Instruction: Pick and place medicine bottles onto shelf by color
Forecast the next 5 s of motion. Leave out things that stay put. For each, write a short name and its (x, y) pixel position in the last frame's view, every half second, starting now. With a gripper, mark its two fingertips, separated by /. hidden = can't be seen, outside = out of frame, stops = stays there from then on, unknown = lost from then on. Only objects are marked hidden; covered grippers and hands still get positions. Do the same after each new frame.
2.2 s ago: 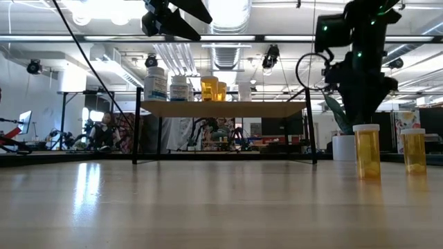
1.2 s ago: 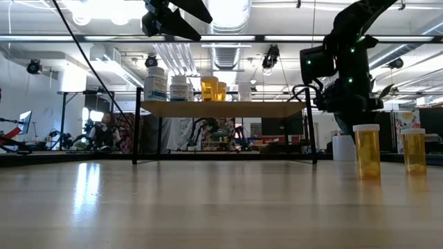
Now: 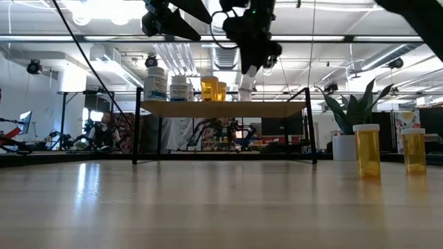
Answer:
clear plastic bottle: (247, 82) (247, 85) (247, 89) stops
small amber pill bottle: (414, 151) (414, 151) (414, 151) (414, 151) (414, 151) (413, 151) (413, 151) (412, 151) (410, 147) (408, 143) (374, 124)
robot's right gripper: (244, 78)/(249, 80) (240, 91)/(246, 92) (237, 92)/(247, 92) (260, 38)/(266, 45) (375, 61)/(379, 70) (395, 108)/(393, 114) (399, 139)/(389, 139) (394, 134)/(382, 135) (415, 128)/(393, 133) (410, 149)/(391, 151) (352, 84)/(348, 90)

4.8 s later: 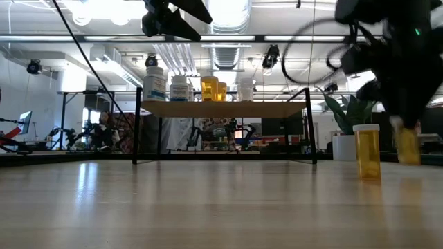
small amber pill bottle: (406, 140) (325, 99) (273, 82) (269, 93) (267, 95) stops
tall amber pill bottle: (368, 151) (368, 151) (368, 151) (368, 151) (368, 151) (368, 151) (368, 151) (368, 151) (368, 151) (344, 137) (305, 112)
robot's left gripper: (199, 38)/(209, 23) (199, 42)/(208, 26) (185, 40)/(190, 22) (188, 39)/(194, 21) (188, 39)/(195, 21) (188, 39)/(195, 22) (174, 30)/(179, 17) (177, 34)/(182, 21) stops
robot's right gripper: (401, 144)/(393, 145) (282, 59)/(284, 63) (267, 81)/(271, 81) (266, 97)/(269, 97) (263, 97)/(266, 98) (263, 82)/(270, 84) (294, 45)/(295, 58) (371, 89)/(346, 109) (372, 155)/(350, 160) (340, 117)/(335, 121) (267, 62)/(271, 64)

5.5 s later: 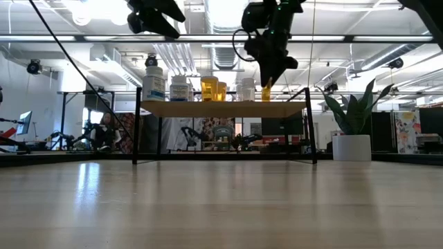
robot's left gripper: (178, 36)/(182, 22) (177, 36)/(183, 22) (177, 34)/(182, 19) outside (166, 3)/outside (166, 11)/(182, 5) (155, 10)/(172, 4) (156, 12)/(173, 6) (182, 26)/(188, 21) (146, 39)/(146, 39) (126, 50)/(126, 49)
robot's right gripper: (261, 90)/(265, 92) (265, 96)/(269, 97) (268, 75)/(275, 79) (290, 18)/(289, 31) (337, 56)/(332, 61) (356, 44)/(356, 44) (339, 64)/(339, 64) (341, 81)/(341, 81) (340, 89)/(340, 89) stops

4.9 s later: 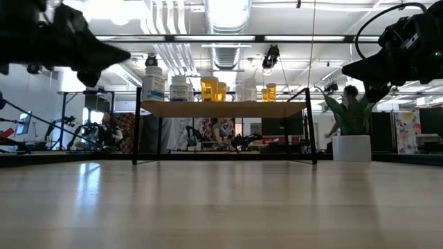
robot's left gripper: (131, 59)/(131, 59) (122, 48)/(122, 48) (114, 47)/(114, 47) (111, 70)/(111, 70) (113, 74)/(113, 74) (113, 79)/(113, 79) (113, 84)/(113, 84) stops
robot's right gripper: (340, 89)/(340, 89) (340, 89)/(340, 89) (340, 88)/(340, 88) (340, 88)/(340, 88) (340, 88)/(340, 88) (340, 88)/(340, 88) (340, 88)/(340, 88) (340, 89)/(340, 89) (349, 79)/(349, 79) stops

